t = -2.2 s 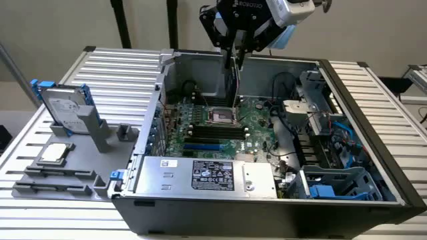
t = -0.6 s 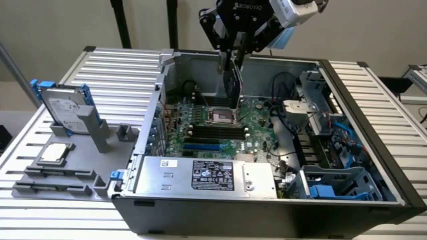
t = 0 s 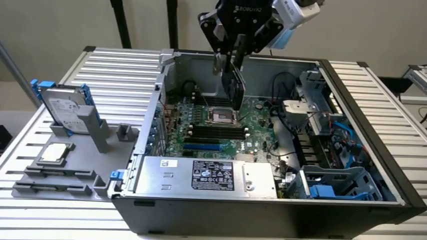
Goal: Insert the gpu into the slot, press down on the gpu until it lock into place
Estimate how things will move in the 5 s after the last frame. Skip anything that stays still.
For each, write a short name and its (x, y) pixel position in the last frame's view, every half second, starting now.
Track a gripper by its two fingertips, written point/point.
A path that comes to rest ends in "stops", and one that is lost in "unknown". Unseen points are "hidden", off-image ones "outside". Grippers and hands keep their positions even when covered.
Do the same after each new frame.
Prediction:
graphics card: (231, 81) (230, 82) (230, 83) (229, 83) (228, 83) (227, 83) (226, 83) (226, 84) (225, 84) stops
gripper: (234, 69)/(226, 69) (233, 71)/(225, 71) (232, 72)/(225, 73) (231, 74)/(224, 76) (231, 75)/(224, 78) (230, 76)/(224, 78) (230, 76)/(224, 79) (229, 77)/(224, 80) (229, 77)/(224, 81) stops

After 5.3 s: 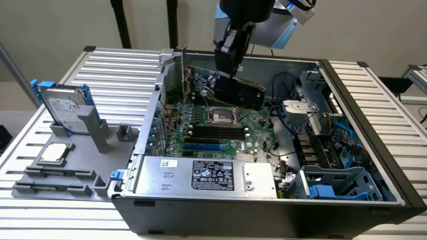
graphics card: (223, 87) (223, 89) (223, 91) (222, 94) (221, 96) (219, 99) (216, 104) (213, 108) (211, 112) (208, 116) (207, 119)
gripper: (228, 80)/(225, 84) (227, 82)/(225, 86) (227, 84)/(225, 88) (226, 86)/(226, 92) (225, 89)/(225, 94) (223, 92)/(223, 98) (218, 96)/(218, 102) (216, 102)/(216, 107) (214, 106)/(213, 112) (213, 110)/(212, 115) (212, 113)/(211, 118)

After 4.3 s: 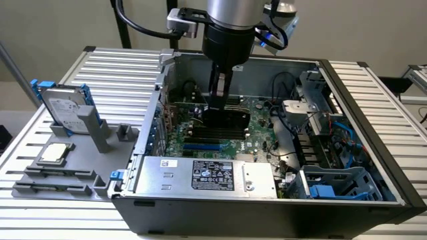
graphics card: (209, 115) (208, 118) (206, 121) (206, 124) (205, 126) (204, 128) (203, 130) (202, 132) (200, 134) stops
gripper: (213, 108)/(213, 114) (212, 112)/(212, 117) (212, 114)/(211, 120) (211, 117)/(211, 123) (211, 119)/(210, 125) (210, 122)/(210, 128) (210, 125)/(209, 130) (208, 127)/(207, 133) (207, 129)/(206, 135) stops

